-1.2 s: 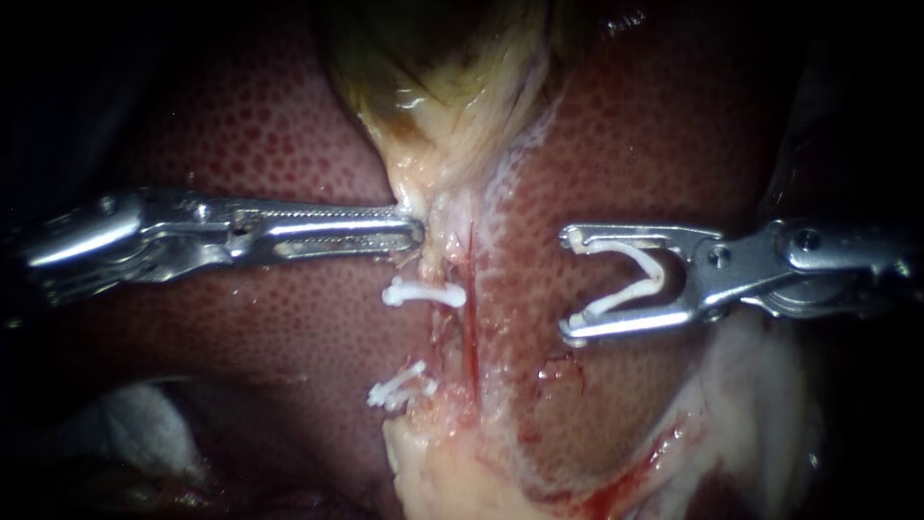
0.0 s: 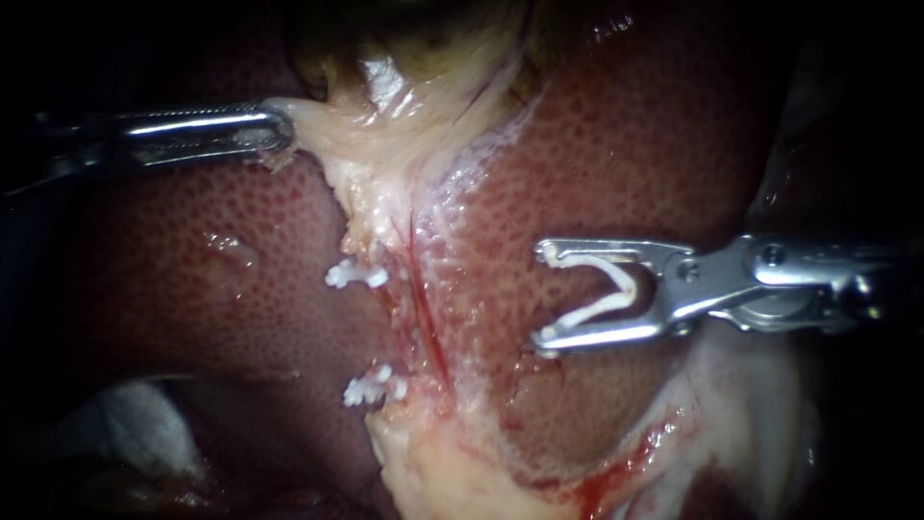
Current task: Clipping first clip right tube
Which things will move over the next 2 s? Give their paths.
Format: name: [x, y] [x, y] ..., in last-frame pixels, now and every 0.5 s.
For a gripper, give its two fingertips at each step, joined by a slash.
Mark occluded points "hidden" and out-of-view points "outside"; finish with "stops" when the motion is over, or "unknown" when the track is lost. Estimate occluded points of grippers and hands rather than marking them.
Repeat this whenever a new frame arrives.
white surgical clip: [591, 293] [505, 332] [463, 353] [442, 365] [436, 379]
right gripper: [537, 251]/[534, 344] [463, 299]/[456, 378] [427, 324]/[418, 393] [408, 341]/[400, 401] [400, 367]/[395, 406]

